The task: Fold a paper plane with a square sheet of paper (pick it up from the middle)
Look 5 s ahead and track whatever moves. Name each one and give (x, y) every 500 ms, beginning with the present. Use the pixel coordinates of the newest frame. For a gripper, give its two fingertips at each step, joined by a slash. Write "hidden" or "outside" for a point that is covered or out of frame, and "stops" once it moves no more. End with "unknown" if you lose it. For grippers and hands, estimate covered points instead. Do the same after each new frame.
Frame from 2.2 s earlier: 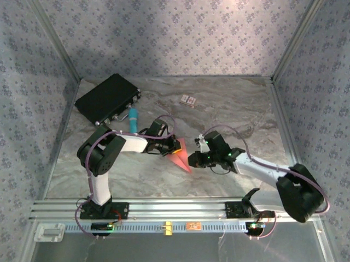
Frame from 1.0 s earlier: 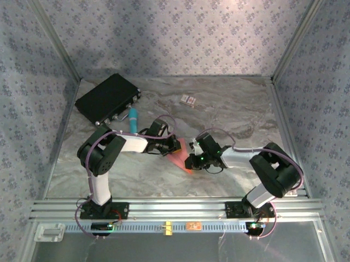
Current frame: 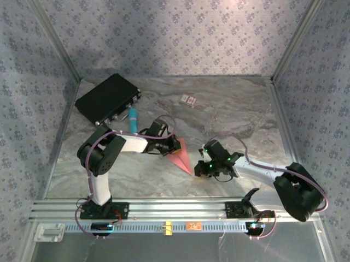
robot's right gripper: (195, 173)/(196, 173) (181, 158)/(182, 158) (182, 163)/(182, 163) (185, 169)/(185, 169) (189, 175)/(189, 175) (186, 166)/(186, 166) (182, 159)/(182, 159) (183, 162)/(183, 162) stops

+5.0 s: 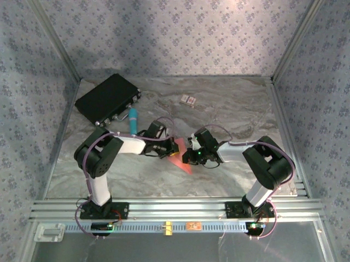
robot's left gripper: (179, 151)/(179, 151) (172, 144)/(172, 144) (167, 139)/(167, 139) (170, 138)/(171, 137) (176, 148)/(177, 148) stops
robot's right gripper: (183, 162)/(183, 162) (183, 162)/(183, 162) (183, 162)/(183, 162) (183, 162)/(183, 162) (184, 162)/(184, 162) (179, 157)/(179, 157) (185, 165)/(186, 165) (195, 169)/(198, 169) (194, 168)/(197, 169) (192, 167)/(197, 169) (190, 168)/(195, 171)

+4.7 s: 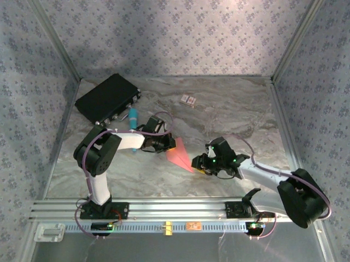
pink folded paper: (178, 153) (178, 153) (178, 153) (178, 152) (177, 152) (177, 152) (187, 142) (199, 130) (197, 137) (195, 145) (194, 147)
robot's left gripper: (175, 147)/(175, 147) (174, 147)/(175, 146) (174, 147)/(175, 146) (174, 147)/(175, 146) (175, 147)/(175, 146) (175, 147)/(175, 146) (171, 144)/(175, 142) (153, 135)/(161, 132) (139, 139)/(148, 134) (139, 140)/(148, 134) (154, 140)/(161, 136)
robot's right gripper: (191, 166)/(196, 169) (190, 168)/(195, 171) (190, 170)/(194, 172) (188, 168)/(192, 170) (187, 164)/(191, 166) (188, 164)/(190, 165) (192, 160)/(192, 160) (213, 149)/(213, 149) (205, 156)/(206, 155) (190, 159)/(196, 156) (197, 155)/(197, 155)

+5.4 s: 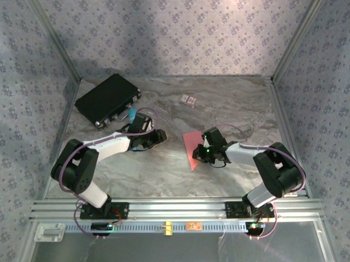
robot's left gripper: (159, 142)/(166, 138) (164, 142)/(169, 139) (184, 139)/(188, 137) (184, 145)/(188, 143) stops
robot's right gripper: (193, 157)/(194, 157) (185, 157)/(187, 159) (203, 150)/(206, 152) (201, 153)/(205, 155) (198, 152)/(202, 155) (195, 154)/(198, 157) (195, 154)/(198, 158) (194, 155)/(198, 159) (193, 153)/(196, 157) (191, 148)/(195, 152) (192, 144)/(197, 147)

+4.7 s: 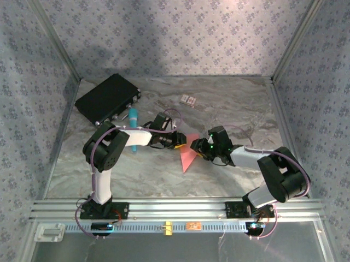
pink folded paper: (189, 150) (189, 150) (189, 150) (189, 150) (190, 150) (191, 150) (191, 150) (191, 150) (192, 148) (195, 147) (195, 147)
robot's left gripper: (183, 145)/(186, 143) (183, 145)/(186, 143) (183, 145)/(186, 143) (182, 145)/(186, 143) (179, 144)/(186, 142) (183, 147)/(186, 146) (184, 149)/(187, 148) (184, 149)/(187, 148) (180, 146)/(187, 147) (185, 158)/(193, 164) (184, 157)/(190, 161)
robot's right gripper: (191, 147)/(196, 152) (191, 144)/(195, 147) (192, 143)/(195, 144) (193, 143)/(194, 143) (200, 144)/(200, 144) (198, 146)/(199, 148) (200, 145)/(202, 147) (198, 145)/(199, 145) (201, 144)/(201, 144) stops

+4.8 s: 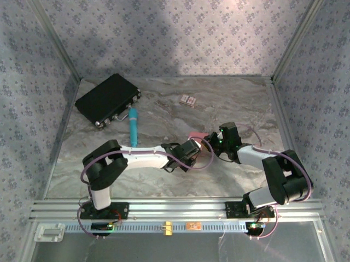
robot's left gripper: (183, 157)/(190, 162) (184, 157)/(189, 161) (183, 156)/(188, 160) (184, 157)/(187, 159) (184, 157)/(186, 159) (185, 157)/(185, 158) (188, 157)/(188, 157) (191, 158)/(191, 158) stops
robot's right gripper: (201, 142)/(202, 143) (201, 142)/(202, 143) (201, 142)/(202, 142) (202, 142)/(202, 142) (201, 141)/(202, 142) (207, 140)/(210, 144) (212, 142)/(216, 147) (211, 144)/(215, 149) (205, 144)/(208, 146) (201, 146)/(204, 148) (196, 148)/(198, 149)

